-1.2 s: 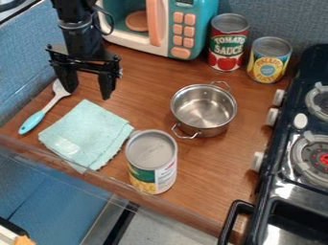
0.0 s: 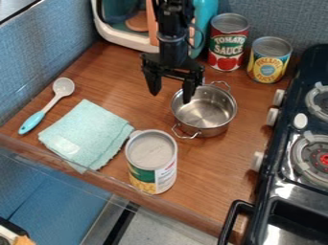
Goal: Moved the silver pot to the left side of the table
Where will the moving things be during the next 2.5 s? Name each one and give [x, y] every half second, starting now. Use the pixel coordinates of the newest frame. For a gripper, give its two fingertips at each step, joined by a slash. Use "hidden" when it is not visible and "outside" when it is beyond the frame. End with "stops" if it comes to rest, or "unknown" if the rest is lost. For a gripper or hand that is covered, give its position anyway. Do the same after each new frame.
silver pot: [203, 110] [202, 103] [201, 95] [194, 88] [162, 81] [131, 74]
black robot gripper: [154, 95]/[186, 103] [159, 90]/[181, 96] [164, 86]/[177, 89] [162, 81]/[167, 82] [131, 77]/[137, 78] [101, 73]/[106, 74]

